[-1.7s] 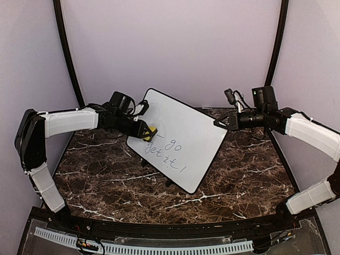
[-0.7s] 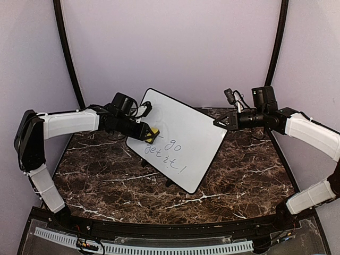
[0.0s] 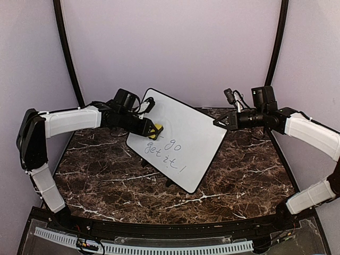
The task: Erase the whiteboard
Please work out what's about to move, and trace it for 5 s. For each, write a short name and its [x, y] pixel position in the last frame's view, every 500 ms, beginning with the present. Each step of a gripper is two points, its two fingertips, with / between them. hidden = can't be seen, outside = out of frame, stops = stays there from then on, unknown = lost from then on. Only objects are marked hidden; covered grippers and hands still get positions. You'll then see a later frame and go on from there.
yellow and black eraser: [156, 131] [156, 136] [155, 142] [157, 140] [159, 140] [160, 145] [160, 151] [163, 146] [165, 141] [162, 151] [162, 152]
robot's left gripper: [154, 132]/[157, 132] [151, 145]/[154, 146] [156, 134]/[160, 135] [153, 144]/[157, 145] [157, 137]/[160, 138] [157, 151]/[161, 153] [160, 147]/[163, 148] [156, 155]/[159, 157] [163, 138]/[167, 139] [160, 151]/[163, 152] [164, 138]/[167, 140]

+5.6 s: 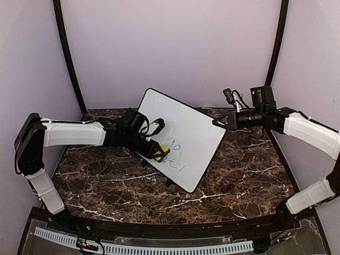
yellow and black eraser: [161, 153] [169, 142] [163, 152] [169, 139] [164, 150] [167, 148] [170, 145] [171, 145] [166, 155] [172, 146] [168, 153]
robot's left gripper: [159, 152]/[163, 154] [166, 140]/[169, 142] [160, 152]/[163, 154] [169, 134]/[172, 136] [159, 154]/[162, 156] [167, 141]/[171, 142] [162, 157]/[165, 159] [168, 142]/[172, 144] [163, 155]/[166, 157] [170, 144]/[174, 146] [165, 154]/[168, 156]

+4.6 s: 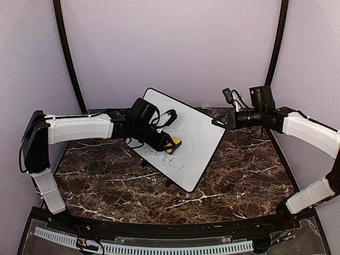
yellow and black eraser: [173, 145] [168, 154] [175, 146] [164, 155] [144, 145] [141, 147] [140, 150] [139, 153] [136, 150] [136, 147] [138, 143]
robot's left gripper: [170, 144]/[174, 146] [165, 154]/[168, 156] [173, 144]/[176, 146] [162, 154]/[165, 156] [142, 145]/[145, 145] [137, 141]/[141, 142] [139, 144]/[143, 146] [139, 150]/[142, 151] [134, 151]/[137, 152] [134, 143]/[138, 144] [139, 156]/[142, 156]

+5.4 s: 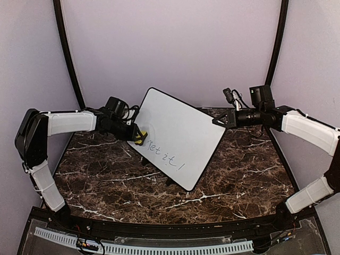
yellow and black eraser: [141, 138] [138, 149] [140, 144] [143, 143] [145, 140] [143, 151] [147, 146] [143, 153] [146, 146] [148, 143] [149, 145]
robot's left gripper: [139, 138]/[142, 138] [136, 152]/[140, 151] [141, 138]/[145, 137] [142, 148]/[146, 148] [144, 141]/[147, 141] [143, 150]/[146, 150] [145, 148]/[148, 148] [145, 148]/[148, 148] [144, 150]/[147, 150] [148, 142]/[151, 142] [146, 155]/[149, 155]

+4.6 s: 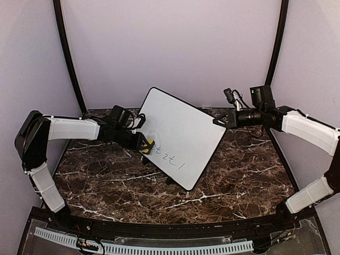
yellow and black eraser: [148, 146] [150, 145] [151, 145] [151, 148] [152, 150] [153, 148] [154, 143] [154, 145] [155, 153] [156, 160] [157, 162]
robot's left gripper: [147, 146]/[150, 147] [146, 153]/[150, 153] [148, 145]/[152, 145] [149, 155]/[153, 156] [151, 142]/[154, 142] [151, 165]/[154, 165] [153, 146]/[156, 146] [154, 149]/[157, 150] [153, 164]/[156, 165] [159, 153]/[162, 153] [153, 168]/[156, 169]

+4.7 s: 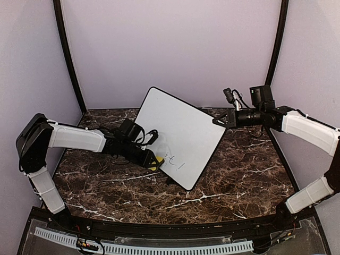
yellow and black eraser: [156, 164] [158, 161] [160, 158] [160, 157] [156, 165] [158, 162] [160, 163] [164, 161] [167, 156] [162, 165] [167, 158]
robot's left gripper: [155, 163]/[158, 164] [155, 164]/[158, 165] [159, 154]/[162, 155] [161, 151]/[164, 152] [154, 165]/[158, 166] [157, 161]/[161, 163] [156, 170]/[159, 172] [164, 156]/[167, 157] [163, 158]/[166, 160] [161, 163]/[164, 165] [166, 154]/[169, 156]

